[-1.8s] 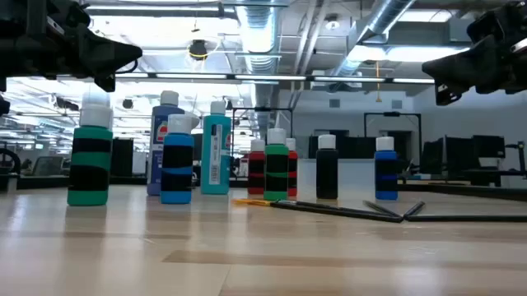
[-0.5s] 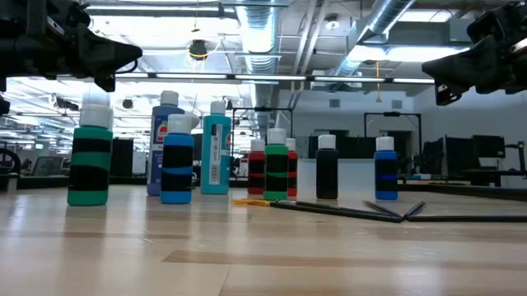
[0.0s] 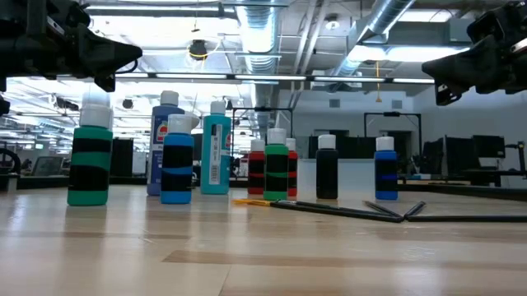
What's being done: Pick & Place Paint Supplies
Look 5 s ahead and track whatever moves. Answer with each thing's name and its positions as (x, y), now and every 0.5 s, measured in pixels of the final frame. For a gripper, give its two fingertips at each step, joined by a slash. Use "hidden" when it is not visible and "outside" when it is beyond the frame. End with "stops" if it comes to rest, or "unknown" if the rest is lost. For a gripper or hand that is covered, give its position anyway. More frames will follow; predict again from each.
small dark blue paint bottle: (385, 169) (385, 169) (385, 169) (385, 169) (385, 169) (385, 169) (382, 163) (366, 137) (349, 111) (334, 128) (319, 157)
right gripper: (423, 66)/(422, 69) (423, 66)/(422, 69) (423, 61)/(422, 65) (416, 39)/(414, 42) (403, 54)/(402, 57) (390, 101)/(391, 104) (376, 134)/(379, 137) (362, 110)/(366, 113) (349, 86)/(352, 88) (332, 107)/(337, 108) (315, 139)/(321, 139)

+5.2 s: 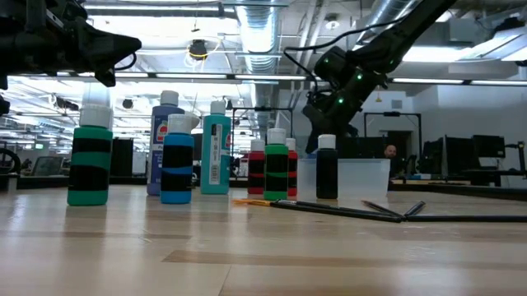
small black paint bottle: (327, 167) (327, 167) (327, 167) (327, 167) (324, 161) (321, 155) (318, 148) (320, 132) (316, 128) (313, 153) (308, 168)
left gripper: (141, 43)/(137, 45) (141, 41)/(137, 44) (141, 41)/(137, 44) (141, 40)/(137, 42) (141, 39)/(137, 42) (140, 38)/(137, 41) (140, 38)/(137, 40) (142, 42)/(139, 44) (145, 48)/(142, 50) (147, 51)/(144, 54) (146, 46)/(142, 48)
right gripper: (308, 151)/(315, 151) (306, 154)/(319, 153) (300, 134)/(314, 139) (319, 100)/(324, 99) (321, 101)/(324, 99) (318, 111)/(322, 110) (315, 121)/(319, 121) (317, 109)/(326, 110) (313, 107)/(325, 107) (307, 136)/(320, 135) (301, 150)/(314, 148)

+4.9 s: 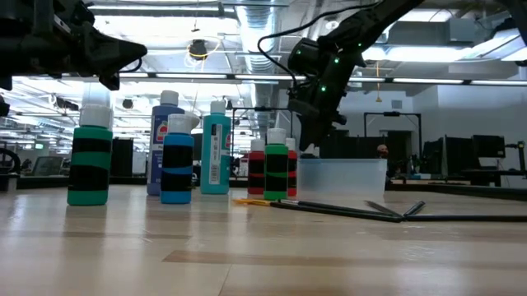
small bright red paint bottle: (288, 168) (288, 168) (288, 168) (288, 168) (288, 168) (288, 168) (290, 168) (294, 123) (333, 127) (339, 143) (335, 159)
left gripper: (147, 50)/(144, 53) (138, 28)/(135, 31) (135, 18)/(131, 22) stops
right gripper: (301, 150)/(314, 148) (301, 150)/(315, 149) (292, 114)/(303, 117) (285, 101)/(293, 106) (284, 121)/(293, 123) (283, 140)/(292, 140) (287, 147)/(293, 145) (292, 104)/(302, 103) (329, 111)/(340, 107) (334, 128)/(347, 125) (329, 144)/(344, 143)

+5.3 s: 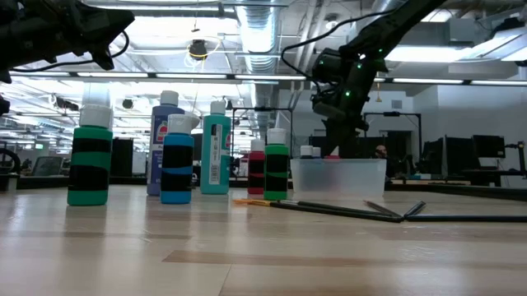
right gripper: (326, 154)/(342, 154) (323, 153)/(338, 153) (323, 154)/(338, 153) (305, 134)/(311, 129) (288, 113)/(285, 106) (274, 120)/(269, 116) (270, 126)/(266, 124) (270, 124)/(266, 119) (268, 120)/(264, 112) (272, 129)/(270, 123) (275, 137)/(277, 132)

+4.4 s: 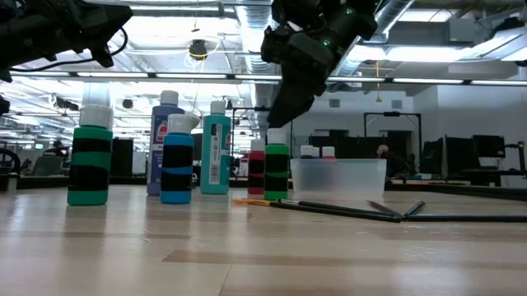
small green paint bottle: (276, 165) (280, 165) (285, 165) (299, 140) (320, 98) (331, 111) (339, 137) (347, 163) (344, 169) stops
right gripper: (272, 127)/(268, 121) (274, 135)/(276, 130) (277, 143)/(284, 139) (292, 122)/(301, 119) (314, 82)/(324, 80) (324, 96)/(336, 94) (331, 123)/(345, 120) (338, 150)/(354, 147) (335, 155)/(353, 155) (335, 156)/(354, 155) (327, 142)/(347, 143)

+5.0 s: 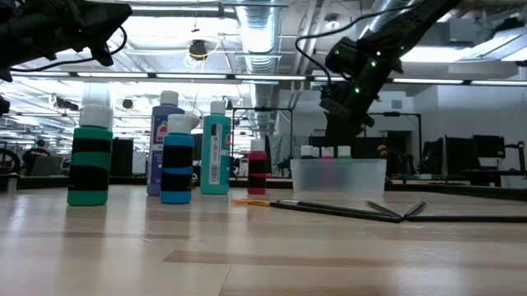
small dark red paint bottle: (257, 167) (257, 167) (257, 167) (257, 167) (257, 167) (258, 156) (289, 117) (339, 99) (356, 138) (360, 155) (359, 158)
right gripper: (327, 142)/(347, 143) (296, 139)/(305, 136) (264, 135)/(263, 129) (251, 137)/(250, 133) (250, 142)/(256, 142) (254, 134)/(259, 134) (285, 95)/(290, 96) (333, 79)/(340, 79) (349, 119)/(359, 119) (352, 138)/(364, 136) (351, 141)/(363, 138)

